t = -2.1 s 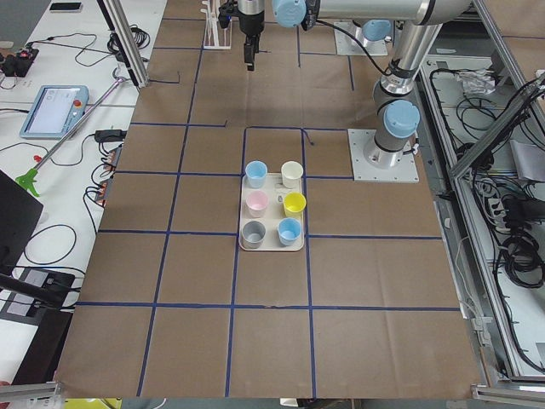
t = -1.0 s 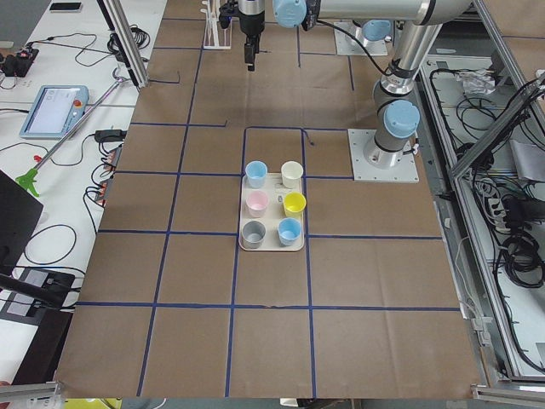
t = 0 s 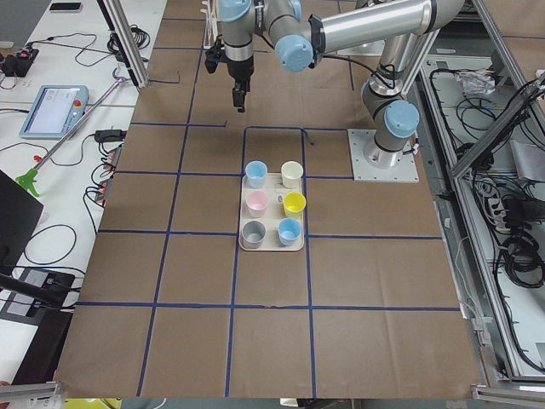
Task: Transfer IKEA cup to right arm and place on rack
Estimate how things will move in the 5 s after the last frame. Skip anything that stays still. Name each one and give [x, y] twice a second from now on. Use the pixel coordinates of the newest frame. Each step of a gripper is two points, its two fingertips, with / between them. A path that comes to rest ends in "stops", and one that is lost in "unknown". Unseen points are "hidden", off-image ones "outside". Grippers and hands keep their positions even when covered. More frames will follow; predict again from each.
light blue cup: [256, 175] [256, 175] [256, 175] [256, 175] [256, 175] [256, 175] [255, 175] [254, 175] [242, 155] [229, 131] [214, 106]
robot's left gripper: [242, 112]/[247, 93] [239, 143]/[244, 123] [246, 157]/[250, 138] [251, 166]/[254, 147] [255, 172]/[257, 153] [257, 177]/[258, 158] [257, 176]/[258, 162] [256, 168]/[256, 167] [245, 147]/[245, 146] [236, 121]/[236, 121] [211, 101]/[212, 101]
robot's right gripper: outside [277, 0]/outside [277, 0]/outside [277, 0]/outside [277, 0]/outside [277, 0]/outside [277, 0]/outside [277, 1]/outside [277, 0]/outside outside [255, 5]/outside

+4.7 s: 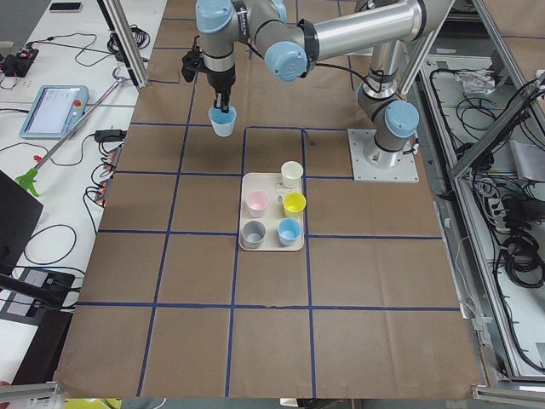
light blue cup: [223, 121] [208, 95] [201, 71] [217, 53] [224, 42] [226, 37] stops
robot's left gripper: [226, 112]/[226, 111] [205, 90]/[205, 90] [205, 63]/[206, 63] [227, 44]/[227, 44] [231, 38]/[231, 38] [234, 30]/[235, 30] stops
robot's right gripper: outside [252, 10]/[254, 5] [241, 17]/[248, 21] [237, 9]/[244, 22] [234, 3]/[242, 23] [234, 5]/[243, 25] [229, 8]/[239, 27] [224, 16]/[235, 35] [222, 19]/[232, 38] [220, 26]/[231, 45] [220, 27]/[231, 46]

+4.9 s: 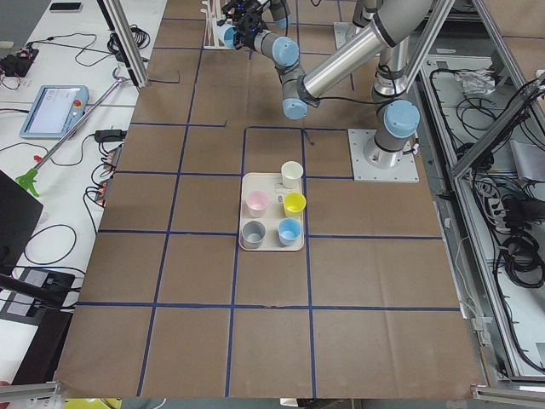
light blue cup: [227, 36] [227, 35] [227, 34] [227, 34] [227, 33] [225, 30] [220, 24] [215, 17] [209, 11] [202, 4] [197, 0]
robot's left gripper: [235, 29]/[236, 29] [235, 29]/[236, 28] [235, 28]/[236, 28] [235, 28]/[236, 27] [235, 28]/[236, 27] [234, 29]/[237, 26] [230, 35]/[245, 19] [231, 44]/[245, 26] [226, 57]/[238, 36] [226, 59]/[232, 36] [245, 60]/[246, 40]
robot's right gripper: [220, 27]/[231, 47] [220, 27]/[231, 46] [219, 27]/[230, 45] [218, 26]/[229, 44] [218, 29]/[227, 43] [219, 29]/[228, 44] [217, 27]/[226, 42] [206, 11]/[214, 26] [200, 3]/[202, 11] outside outside

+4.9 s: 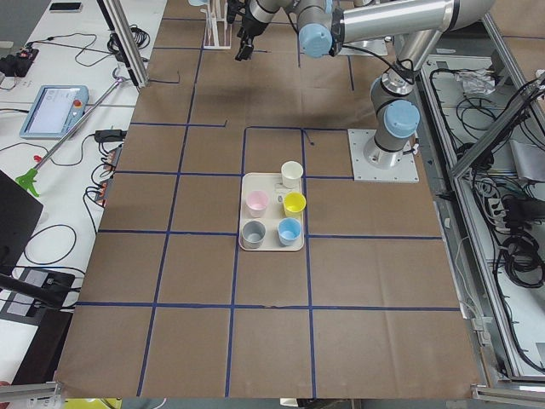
light blue cup: [197, 0] [197, 0] [198, 1] [199, 3] [200, 5] [202, 11] [203, 19] stops
robot's left gripper: [238, 60]/[239, 39] [262, 66]/[261, 48] [266, 71]/[266, 55] [268, 76]/[270, 60] [278, 104]/[280, 86] [286, 132]/[288, 112] [290, 145]/[291, 126] [292, 157]/[292, 138] [292, 168]/[292, 150] [291, 174]/[291, 156] [291, 173]/[291, 160]
robot's right gripper: outside outside outside [194, 3]/outside [196, 4]/outside [197, 5]/outside [198, 6]/outside [197, 0]/outside outside outside outside/[207, 8]

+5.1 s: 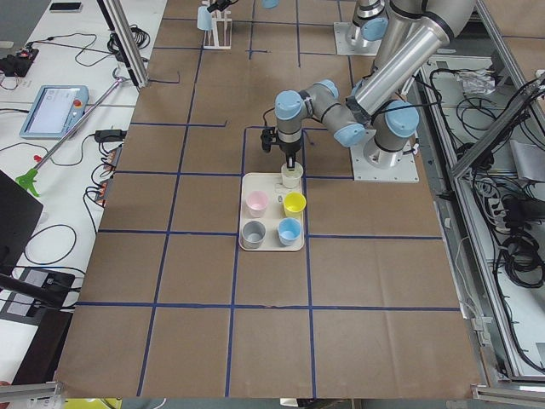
cream cup: [291, 175] [285, 167] [268, 155] [244, 139] [225, 119] [210, 95] [199, 76] [203, 66] [207, 56] [209, 50] [210, 49]
robot's left gripper: [292, 171]/[292, 163] [287, 164]/[287, 163] [275, 144]/[275, 143] [253, 128]/[253, 127] [218, 115]/[218, 114] [203, 90]/[203, 89] [211, 64]/[211, 64] [218, 50]/[218, 50] [217, 46]/[218, 45] stops
robot's right gripper: outside/[209, 11] [208, 1]/[214, 21] [211, 6]/[218, 27] [212, 12]/[219, 32] stops

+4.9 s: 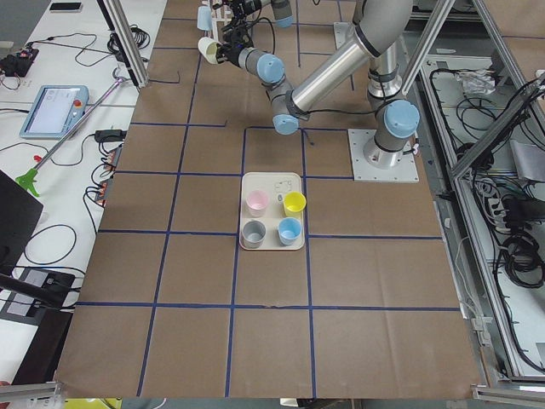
robot's right gripper: [214, 10]/[222, 31] [219, 17]/[227, 38] [221, 30]/[230, 50] [214, 28]/[224, 49] [210, 29]/[220, 50] [208, 29]/[218, 50] [206, 30]/[215, 51] [205, 30]/[215, 51] [204, 32]/[214, 53] [205, 35]/[214, 55] [205, 39]/[213, 54]

